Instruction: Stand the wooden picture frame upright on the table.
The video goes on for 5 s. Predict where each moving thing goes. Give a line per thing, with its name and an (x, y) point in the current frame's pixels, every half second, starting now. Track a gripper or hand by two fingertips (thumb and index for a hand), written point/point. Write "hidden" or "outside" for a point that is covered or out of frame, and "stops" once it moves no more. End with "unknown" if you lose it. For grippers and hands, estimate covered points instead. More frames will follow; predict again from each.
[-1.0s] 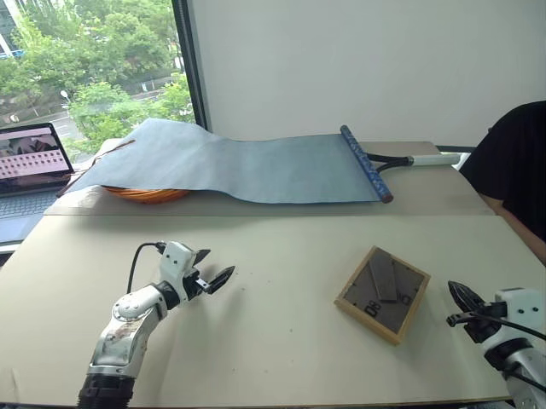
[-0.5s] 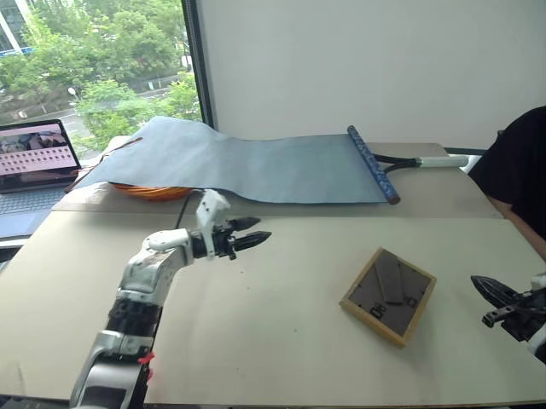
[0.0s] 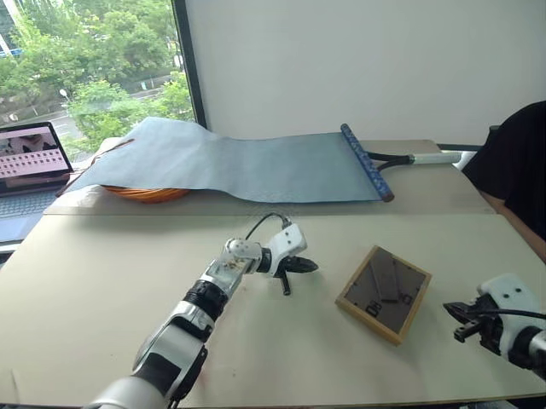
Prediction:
wooden picture frame: (383, 295) (360, 287) (317, 282) (296, 288) (291, 290) (292, 289) (292, 289) (293, 288) (282, 268) (286, 260) (287, 262)
left gripper: (318, 267)/(314, 265) (314, 288)/(310, 286) (283, 300)/(280, 298) (269, 302)/(266, 300) (242, 289)/(238, 289) (232, 283)/(228, 285) (263, 289)/(257, 292) (286, 297)/(278, 301) (270, 280)/(265, 284) (273, 273)/(268, 276) (273, 273)/(268, 277)
right gripper: (443, 305)/(447, 304) (395, 292)/(398, 290) (346, 280)/(349, 277) (325, 284)/(327, 282) (326, 301)/(328, 298) (331, 299)/(335, 296) (337, 293)/(340, 291) (322, 292)/(325, 290) (328, 292)/(330, 290) (286, 257)/(299, 237) (290, 261)/(309, 229)
human hand on the left: outside outside (13, 229)/(18, 242) (10, 220)/(11, 231) (8, 204)/(1, 210) (9, 204)/(6, 212) (5, 213)/(17, 225) (9, 219)/(20, 233) (3, 210)/(19, 228) outside outside

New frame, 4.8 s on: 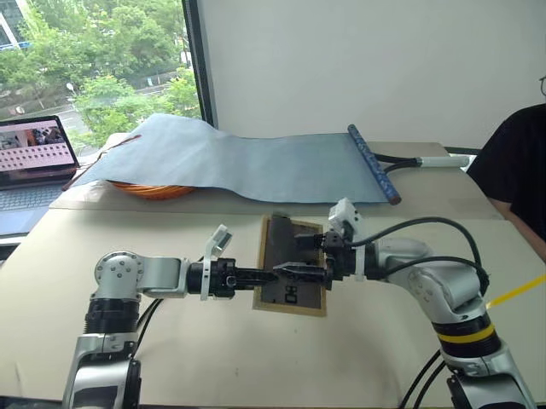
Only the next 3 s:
wooden picture frame: (291, 265) (280, 256) (282, 257) (283, 260) (306, 230) (333, 205) (328, 215)
left gripper: (278, 277)/(273, 280) (266, 268)/(261, 272) (267, 268)/(263, 272) (269, 266)/(263, 270) (254, 261)/(246, 258) (240, 258)/(229, 247) (242, 260)/(230, 249)
right gripper: (272, 269)/(293, 238) (316, 249)/(334, 216) (314, 227)/(322, 247) (304, 231)/(308, 252) (312, 231)/(317, 238) (322, 232)/(327, 229) (316, 243)/(322, 241)

